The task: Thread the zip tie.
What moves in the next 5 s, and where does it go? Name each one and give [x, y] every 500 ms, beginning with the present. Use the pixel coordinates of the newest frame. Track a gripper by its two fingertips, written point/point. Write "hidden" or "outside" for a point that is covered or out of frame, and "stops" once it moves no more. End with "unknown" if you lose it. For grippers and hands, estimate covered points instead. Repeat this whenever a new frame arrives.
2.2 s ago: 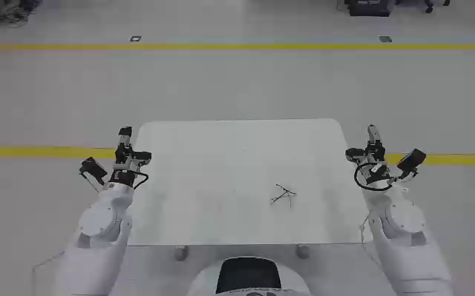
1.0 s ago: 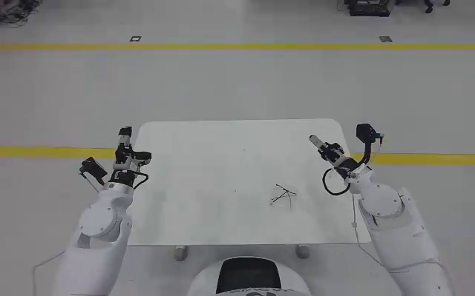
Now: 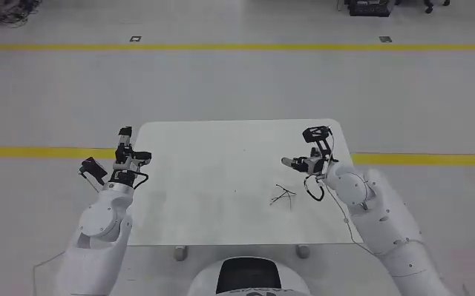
robot's right gripper: [281, 160]/[313, 154] [271, 174]/[303, 160] [272, 182]/[300, 159] [274, 193]/[294, 163] [270, 196]/[290, 167] [275, 206]/[294, 176] [273, 209]/[293, 178] [272, 213]/[292, 183] [277, 210]/[292, 177] [277, 209]/[290, 175] [281, 205]/[290, 181]

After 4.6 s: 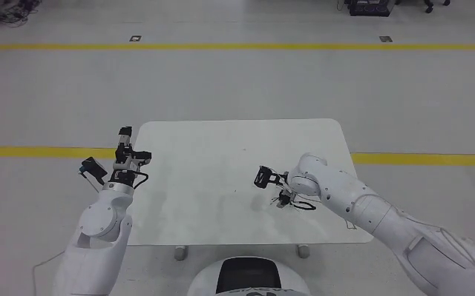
robot's right gripper: [278, 209]/[291, 176] [282, 203]/[288, 184] [283, 196]/[284, 194] [281, 199]/[283, 193] [279, 201]/[282, 192] [279, 202]/[282, 194] [277, 204]/[281, 195] [277, 202]/[280, 196] [278, 203]/[280, 196] [277, 205]/[281, 196] [280, 200]/[280, 200]

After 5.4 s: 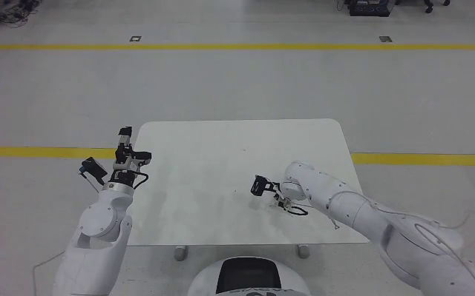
black zip tie: [279, 198] [280, 198] [281, 197] [279, 193] [272, 195] [266, 194] [269, 186] [270, 188] [271, 186] [274, 183] [279, 182]
robot's right gripper: [280, 201]/[280, 200] [277, 199]/[277, 199] [275, 192]/[276, 192] [276, 189]/[276, 189] [271, 192]/[271, 192] [264, 189]/[265, 189] [268, 181]/[268, 181] [268, 187]/[268, 187] [269, 180]/[269, 180] [284, 179]/[284, 179] [285, 179]/[285, 179]

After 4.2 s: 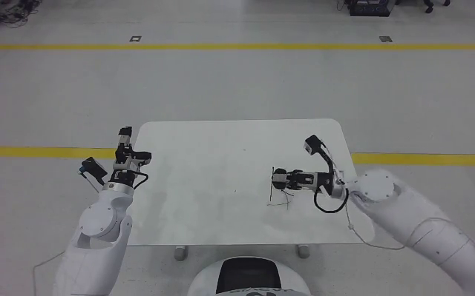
black zip tie: [272, 184] [276, 183] [281, 182] [285, 181] [285, 179] [283, 174] [283, 171] [281, 169] [277, 170] [274, 174] [272, 177]
robot's left gripper: [144, 154]/[126, 128] [144, 154]/[126, 128] [144, 154]/[126, 128] [144, 154]/[126, 128] [147, 153]/[131, 127] [187, 164]/[188, 142] [222, 172]/[232, 154] [227, 173]/[238, 155] [243, 172]/[256, 155] [254, 181]/[267, 167] [261, 188]/[269, 169]
robot's right gripper: [271, 178]/[271, 178] [285, 179]/[285, 179] [284, 177]/[284, 177] [286, 174]/[286, 174] [285, 172]/[285, 172] [284, 168]/[284, 168] [287, 162]/[287, 163] [285, 162]/[285, 162] [280, 165]/[280, 166] [276, 172]/[276, 172] [274, 169]/[274, 170]

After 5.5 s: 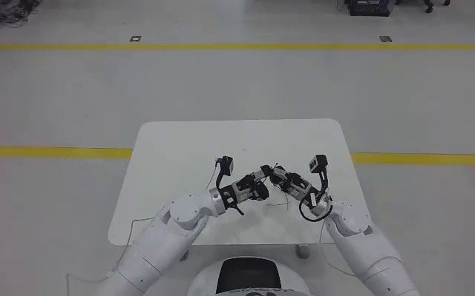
black zip tie: [269, 174] [270, 172] [270, 174] [270, 174] [270, 175] [270, 176] [267, 177] [265, 186] [266, 199] [267, 207] [268, 207]
robot's left gripper: [265, 189]/[270, 169] [264, 186]/[266, 164] [268, 179]/[269, 167] [268, 177]/[269, 170] [268, 175]/[268, 173] [268, 175]/[268, 174] [265, 178]/[265, 178] [261, 182]/[261, 182] [257, 197]/[257, 197] [264, 206]/[264, 205] [265, 206]/[265, 205]
robot's right gripper: [271, 169]/[271, 169] [273, 167]/[273, 167] [273, 169]/[273, 169] [273, 169]/[273, 169] [273, 169]/[273, 170] [273, 170]/[273, 170] [285, 169]/[278, 182] [292, 178]/[283, 194] [293, 195]/[287, 209] [289, 194]/[281, 210] [289, 192]/[279, 209]

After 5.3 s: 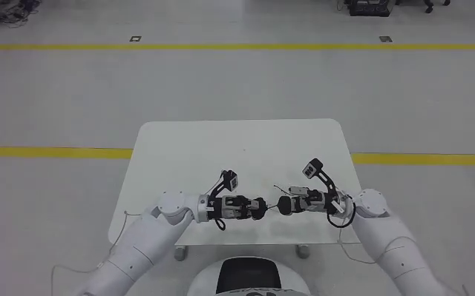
black zip tie: [269, 207] [269, 208] [269, 208] [269, 207] [269, 207] [271, 205] [272, 203] [274, 203] [275, 199] [273, 197] [271, 198]
robot's left gripper: [266, 207]/[266, 206] [266, 208]/[266, 208] [266, 208]/[266, 207] [265, 207]/[265, 207] [265, 207]/[265, 207] [266, 206]/[266, 205] [261, 214]/[261, 190] [272, 209]/[274, 186] stops
robot's right gripper: [291, 188]/[278, 207] [291, 189]/[277, 206] [285, 194]/[278, 204] [282, 200]/[280, 202] [281, 202]/[280, 203] [282, 201]/[282, 201] [284, 199]/[283, 199] [287, 198]/[286, 198] [286, 194]/[286, 194] [284, 193]/[284, 194] [282, 193]/[282, 193]

